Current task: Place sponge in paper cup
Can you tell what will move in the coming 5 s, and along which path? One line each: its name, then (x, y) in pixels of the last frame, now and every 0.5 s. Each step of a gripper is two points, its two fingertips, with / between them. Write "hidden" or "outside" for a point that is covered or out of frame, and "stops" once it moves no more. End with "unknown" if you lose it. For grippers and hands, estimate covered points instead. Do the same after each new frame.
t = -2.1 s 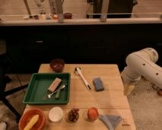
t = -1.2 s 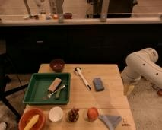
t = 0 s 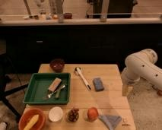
robot's right gripper: (124, 95)/(121, 77) (113, 96)/(116, 79) (111, 96)/(115, 80) (109, 97)/(114, 80) (99, 97)/(107, 83) (96, 97)/(105, 83) (96, 96)/(106, 84) (92, 93)/(104, 85) (91, 90)/(105, 84) (93, 90)/(106, 85) (92, 88)/(105, 83)

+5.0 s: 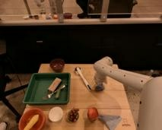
blue sponge: (98, 84) (98, 84) (98, 85) (99, 85) (99, 85) (100, 85) (98, 84) (90, 84) (84, 85) (82, 88) (80, 88)
robot's right gripper: (92, 88)/(105, 83) (91, 87)/(104, 82) (93, 87)/(103, 83) (97, 86)/(100, 85) (99, 86)/(99, 85) (99, 85)/(100, 85) (98, 84)/(99, 84) (92, 84)/(92, 83) (85, 86)/(85, 85) (83, 88)/(83, 87) (83, 88)/(83, 87)

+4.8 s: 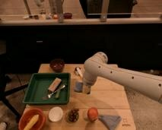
blue sponge: (82, 88) (78, 89) (62, 96) (56, 110) (54, 111) (53, 112) (51, 112) (51, 114) (51, 115) stops
robot's right gripper: (83, 88)/(83, 87) (79, 89)/(79, 88) (64, 95)/(63, 94) (57, 107)/(56, 107) (56, 110)/(54, 110) (55, 110)/(54, 109) (52, 110)/(51, 109) (52, 111)/(51, 111) (53, 113)/(52, 113) (55, 114)/(50, 112) (61, 116)/(44, 110)

